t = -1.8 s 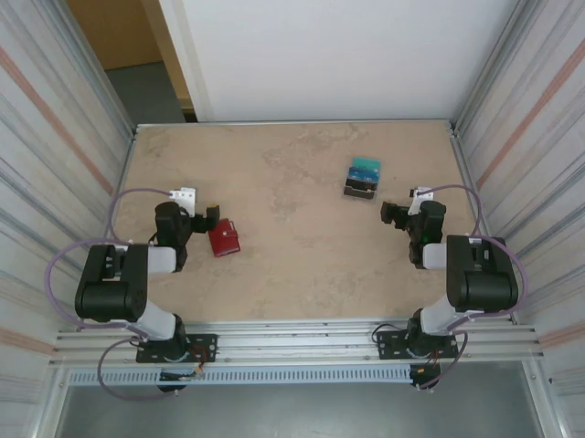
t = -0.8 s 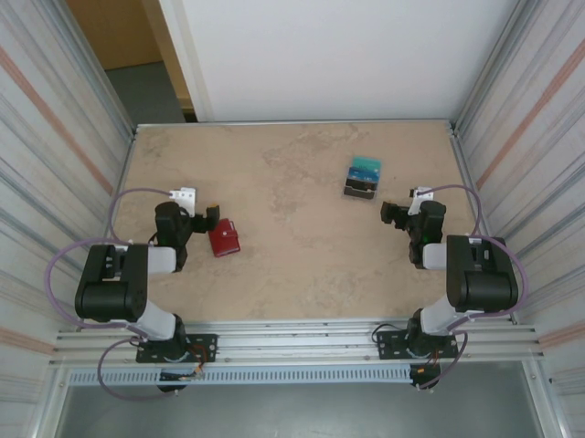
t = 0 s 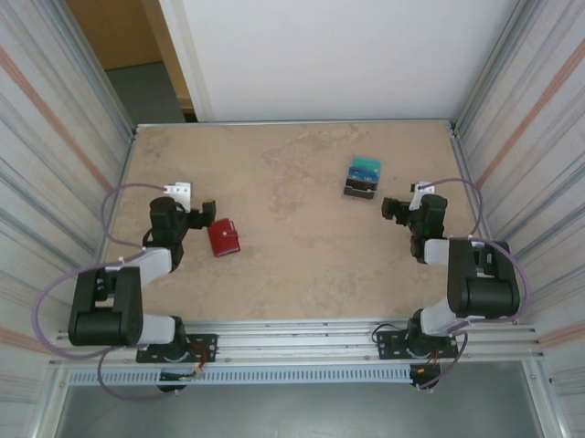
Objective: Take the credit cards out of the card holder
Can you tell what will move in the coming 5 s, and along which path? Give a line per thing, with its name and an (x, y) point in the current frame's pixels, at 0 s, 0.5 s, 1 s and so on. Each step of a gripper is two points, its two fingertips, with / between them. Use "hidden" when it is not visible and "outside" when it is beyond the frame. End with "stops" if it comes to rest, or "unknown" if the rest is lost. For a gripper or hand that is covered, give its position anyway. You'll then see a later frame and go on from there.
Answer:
red card holder: (224, 238) (224, 238) (224, 238) (224, 238) (224, 238) (229, 237) (245, 226) (265, 208) (269, 202) (273, 200) (277, 196)
robot's left gripper: (176, 196)/(208, 198) (179, 194)/(211, 187) (216, 225)/(247, 219) (212, 244)/(243, 236) (213, 246)/(243, 238) (217, 243)/(239, 239) (235, 231)/(254, 230) (262, 216)/(280, 221) (261, 212)/(279, 216) (266, 210)/(283, 215) (261, 206)/(286, 215)
robot's right gripper: (390, 199)/(419, 202) (401, 182)/(433, 188) (405, 181)/(437, 192) (398, 185)/(430, 195) (397, 185)/(429, 195) (392, 186)/(424, 196) (352, 182)/(381, 192) (286, 193)/(302, 206) (278, 187)/(293, 199) (274, 188)/(290, 198) (279, 193)/(281, 195)

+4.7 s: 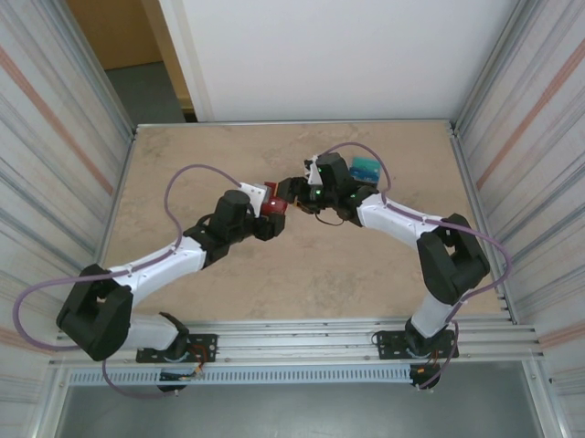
red card holder: (274, 199) (278, 193) (282, 188) (283, 182) (279, 183) (275, 187) (273, 188) (274, 187) (271, 185) (265, 181) (260, 178)
robot's left gripper: (266, 209)/(283, 215) (254, 202)/(281, 209) (254, 191)/(270, 189) (273, 190)/(278, 190) (275, 189)/(276, 189) (270, 197)/(272, 198) (268, 197)/(271, 197) (269, 196)/(272, 196) (268, 195)/(271, 195) (260, 190)/(263, 190) (255, 188)/(257, 187)
robot's right gripper: (274, 193)/(286, 199) (285, 187)/(287, 189) (293, 180)/(295, 181) (288, 173)/(289, 174) (286, 170)/(287, 173) (288, 178)/(300, 182) (276, 183)/(290, 185) (273, 189)/(285, 190) (288, 187)/(288, 187) (299, 180)/(313, 185) (302, 164)/(318, 167)

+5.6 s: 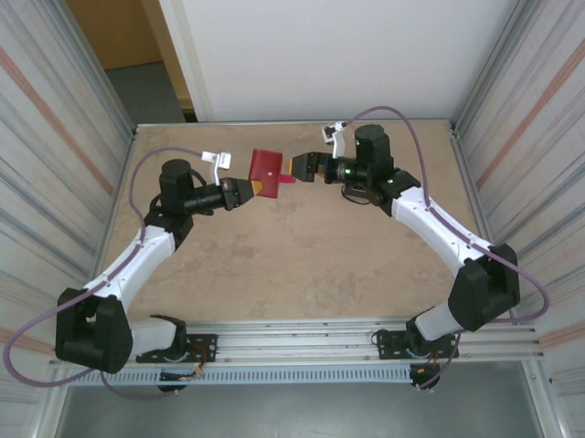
red card holder: (265, 173) (268, 167) (268, 165) (268, 162) (267, 163) (271, 172) (271, 177) (284, 183) stops
robot's left gripper: (259, 183)/(261, 183) (261, 177)/(262, 178) (261, 175)/(262, 175) (261, 173)/(262, 173) (263, 173)/(265, 174) (270, 182)/(277, 180) (274, 185)/(284, 181) (278, 184)/(280, 183) stops
robot's right gripper: (287, 165)/(304, 165) (287, 170)/(295, 170) (286, 168)/(291, 167) (282, 171)/(284, 170) (282, 171)/(282, 171) (285, 178)/(286, 178) (288, 179)/(290, 179) (291, 184)/(293, 184) (285, 184)/(298, 184) (278, 195)/(296, 191) (278, 193)/(294, 189)

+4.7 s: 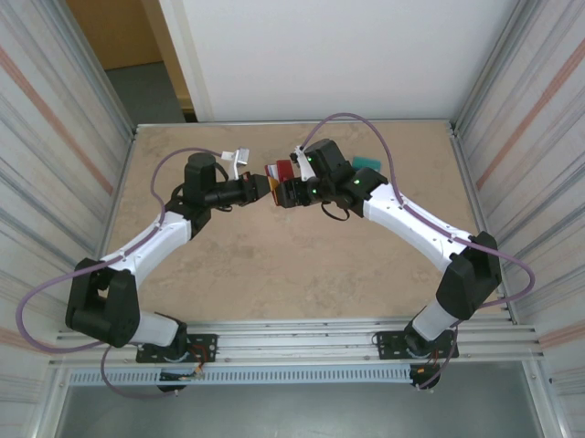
red card holder: (282, 183) (282, 183) (281, 183) (285, 180) (289, 177) (291, 174) (292, 170) (286, 165) (283, 164) (287, 175) (299, 197)
robot's left gripper: (276, 182)/(277, 182) (277, 182)/(277, 182) (275, 182)/(275, 182) (275, 181)/(276, 181) (276, 186)/(282, 183) (276, 190)/(285, 185) (262, 187)/(272, 179) (264, 181)/(272, 173) (270, 180)/(276, 172) (271, 176)/(273, 174) (285, 197)/(285, 196)
robot's right gripper: (277, 194)/(295, 189) (280, 192)/(291, 190) (292, 190)/(293, 189) (299, 186)/(301, 186) (304, 191)/(305, 191) (301, 191)/(302, 191) (302, 173)/(304, 173) (296, 170)/(297, 170) (292, 169)/(293, 169) (299, 178)/(300, 179) (312, 197)/(321, 201)

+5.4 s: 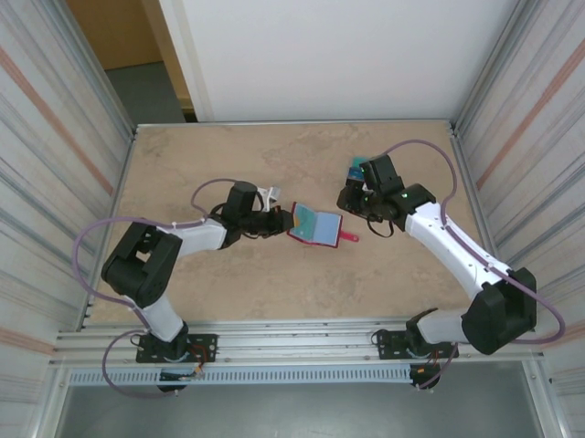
red card holder: (315, 225) (305, 235) (302, 241) (300, 242) (302, 243) (303, 244) (303, 244) (303, 244) (301, 244) (299, 243) (296, 241)
robot's left gripper: (298, 221)/(299, 221) (289, 231)/(290, 230) (285, 237)/(286, 236) (274, 240)/(282, 236) (275, 250)/(285, 246) (271, 233)/(278, 230) (277, 241)/(282, 239) (278, 242)/(282, 241) (278, 241)/(281, 240) (274, 239)/(277, 238) (273, 238)/(275, 237)
robot's right gripper: (341, 201)/(354, 206) (314, 212)/(325, 215) (302, 230)/(310, 233) (296, 235)/(304, 237) (297, 237)/(304, 239) (297, 236)/(304, 238) (294, 235)/(302, 237) (294, 238)/(301, 240) (294, 238)/(301, 241) (290, 237)/(295, 240) (289, 233)/(293, 235)

